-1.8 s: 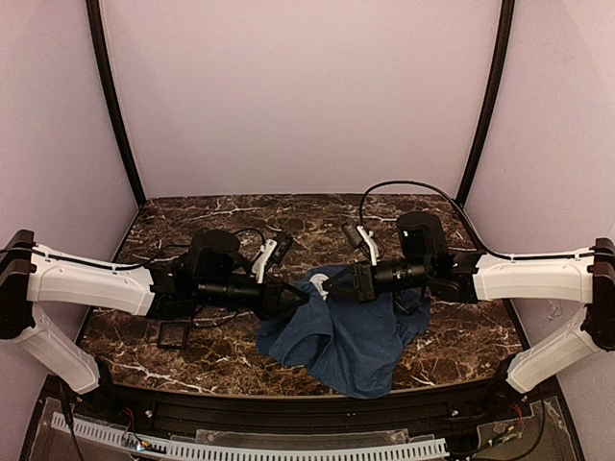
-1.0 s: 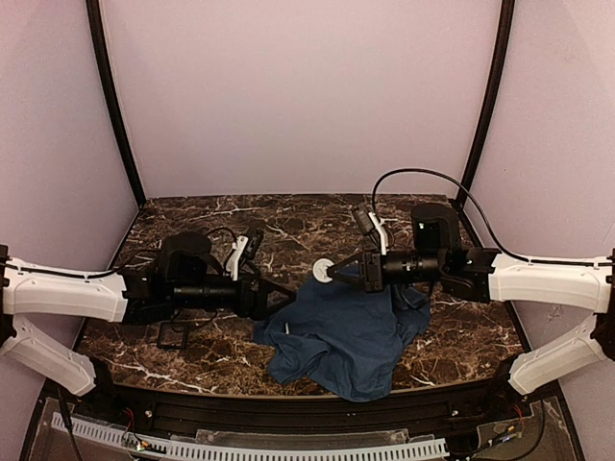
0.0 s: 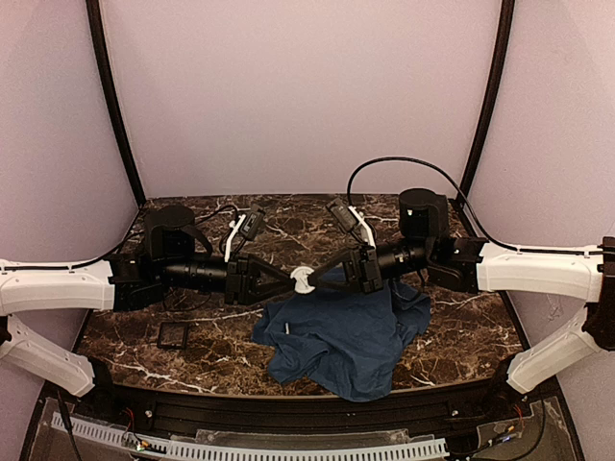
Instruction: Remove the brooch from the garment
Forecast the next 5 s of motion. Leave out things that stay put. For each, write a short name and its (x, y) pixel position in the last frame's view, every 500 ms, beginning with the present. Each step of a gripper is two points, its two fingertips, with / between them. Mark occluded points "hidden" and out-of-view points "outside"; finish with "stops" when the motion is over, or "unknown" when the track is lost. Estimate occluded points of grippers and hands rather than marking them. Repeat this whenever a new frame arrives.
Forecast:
round white-backed brooch: (303, 279) (301, 282) (299, 279) (296, 270) stops
left gripper: (296, 280)/(295, 284) (297, 279)/(296, 283) (295, 275)/(295, 279) (292, 267)/(292, 271) stops
right gripper: (307, 278)/(308, 281) (305, 280)/(306, 284) (302, 279)/(303, 283) (297, 275)/(298, 279) (296, 275)/(297, 279) (293, 276)/(294, 280) stops

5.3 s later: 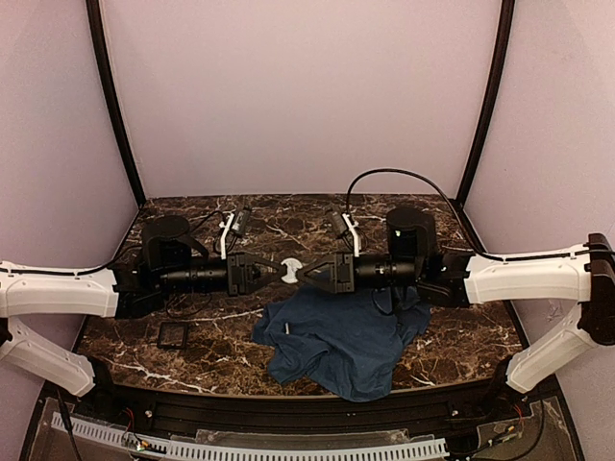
round white-backed brooch: (291, 271) (291, 276) (247, 267) hidden hidden hidden hidden hidden (241, 273) hidden hidden
left gripper: (287, 268)/(287, 272) (286, 273)/(286, 277) (247, 264)/(246, 268) (239, 266)/(236, 269) (241, 269)/(237, 272) (243, 271)/(238, 273) (246, 272)/(238, 275) (250, 272)/(237, 276) (261, 261)/(255, 265) (274, 283)/(271, 288) (283, 307)/(280, 313)
right gripper: (296, 273)/(297, 277) (307, 260)/(308, 264) (335, 248)/(336, 252) (352, 249)/(353, 252) (360, 252)/(361, 256) (360, 255)/(361, 258) (360, 256)/(361, 260) (358, 258)/(359, 262) (363, 266)/(364, 270) (367, 284)/(369, 287) (372, 297)/(374, 301)

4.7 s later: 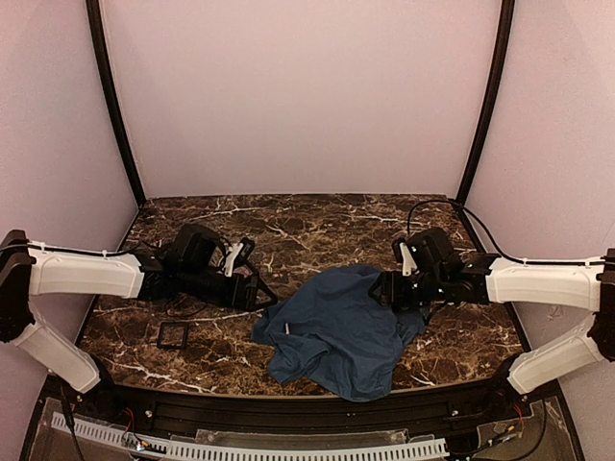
round white-backed brooch: (286, 328) (286, 328) (288, 328) (293, 325) (293, 321) (296, 301) (297, 301) (297, 301) (299, 299) (307, 300) (309, 318)
left gripper: (278, 298)/(276, 302) (285, 312)/(282, 319) (287, 317)/(283, 323) (289, 322)/(285, 326) (286, 311)/(285, 315) (290, 284)/(289, 287) (291, 284)/(290, 287) (291, 284)/(290, 287) (289, 283)/(288, 286) (289, 287)/(287, 291) (300, 301)/(298, 305)
right gripper: (368, 291)/(370, 295) (374, 301)/(376, 304) (378, 288)/(380, 293) (378, 275)/(380, 280) (367, 266)/(369, 271) (342, 260)/(344, 264) (305, 290)/(307, 294) (295, 298)/(298, 305) (298, 296)/(300, 301) (307, 297)/(309, 301) (310, 314)/(312, 318)

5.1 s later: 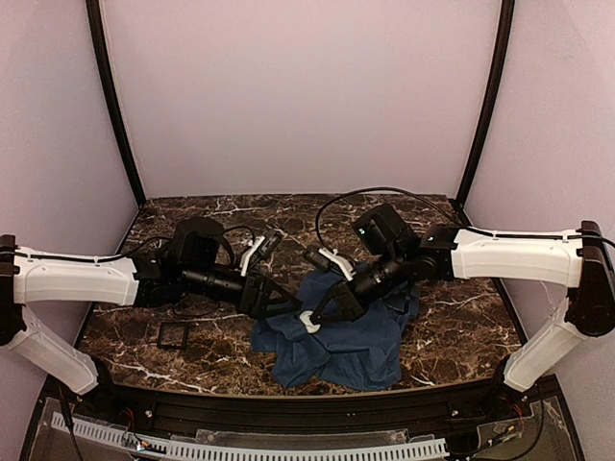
blue garment: (339, 327) (337, 328) (337, 328) (335, 328) (328, 323) (327, 322) (326, 322) (326, 321) (327, 321) (330, 329) (329, 331)
round white-backed brooch: (309, 321) (311, 316) (312, 311) (311, 297) (310, 261) (310, 258) (309, 257) (308, 256) (310, 255) (311, 290) (312, 297)
left gripper: (302, 303)/(300, 307) (309, 307)/(307, 311) (310, 304)/(308, 308) (309, 292)/(307, 296) (307, 256)/(306, 260) (307, 254)/(306, 258) (306, 253)/(305, 257) (302, 255)/(301, 259) (297, 263)/(296, 267) (304, 291)/(302, 296) (310, 293)/(309, 298)
right gripper: (310, 317)/(312, 321) (311, 310)/(313, 314) (313, 306)/(315, 310) (321, 282)/(323, 286) (331, 262)/(332, 266) (319, 266)/(320, 270) (312, 267)/(313, 271) (312, 266)/(313, 270) (316, 262)/(317, 266) (319, 294)/(320, 298) (321, 301)/(323, 305)

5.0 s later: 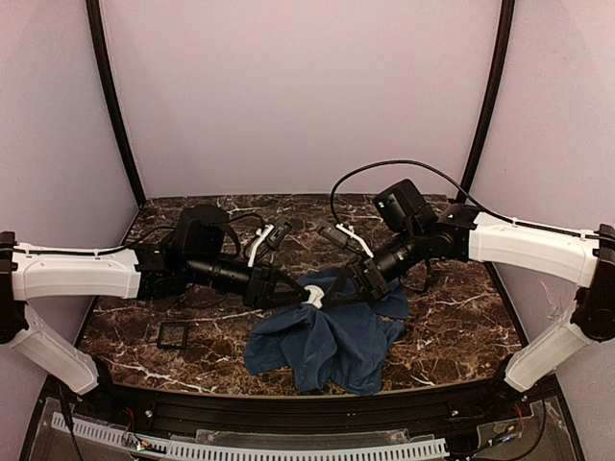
round white-backed brooch: (312, 297) (311, 299) (309, 300) (302, 270) (302, 262) (302, 259) (302, 259) (302, 259) (300, 258) (300, 270) (298, 284)
left gripper: (310, 293)/(308, 298) (311, 290)/(309, 295) (309, 290)/(307, 295) (298, 262)/(297, 267) (298, 254)/(297, 260) (298, 248)/(297, 257) (298, 248)/(297, 257) (298, 248)/(297, 257) (296, 250)/(295, 257) (296, 262)/(295, 267) (296, 277)/(295, 282)
right gripper: (321, 301)/(323, 304) (322, 301)/(324, 305) (318, 296)/(320, 300) (324, 267)/(325, 270) (314, 260)/(315, 263) (308, 265)/(309, 269) (304, 268)/(305, 272) (302, 267)/(302, 271) (299, 266)/(300, 270) (299, 276)/(300, 280) (298, 288)/(299, 292)

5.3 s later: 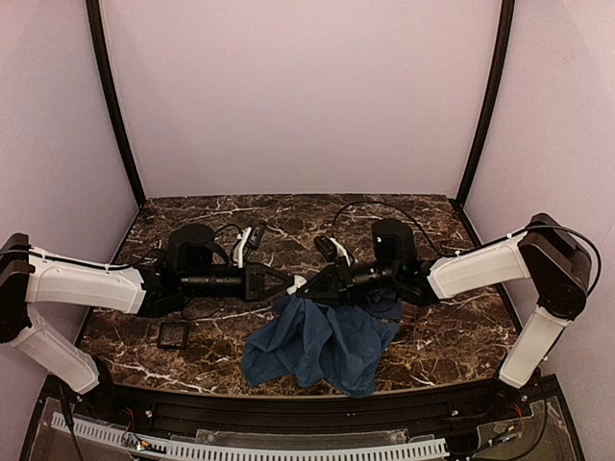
blue garment: (323, 339) (323, 338) (323, 337) (324, 334) (326, 332) (354, 308) (372, 297) (370, 307) stops
round white-backed brooch: (296, 285) (300, 284) (300, 281) (289, 286) (277, 294) (263, 271) (258, 252) (267, 244) (273, 241) (273, 246) (274, 251)
left gripper: (295, 279)/(294, 283) (298, 277)/(297, 282) (299, 274)/(298, 279) (289, 279)/(288, 284) (278, 287)/(276, 292) (263, 264)/(262, 269) (256, 245)/(255, 250) (263, 237)/(262, 242) (268, 234)/(267, 239) (268, 240)/(267, 245) (269, 243)/(268, 248)
right gripper: (296, 290)/(297, 294) (305, 276)/(306, 280) (306, 290)/(307, 294) (307, 292)/(308, 295) (311, 289)/(312, 293) (369, 254)/(371, 259) (405, 229)/(406, 234) (382, 233)/(384, 238) (326, 254)/(328, 259) (293, 256)/(294, 263) (279, 258)/(280, 264)

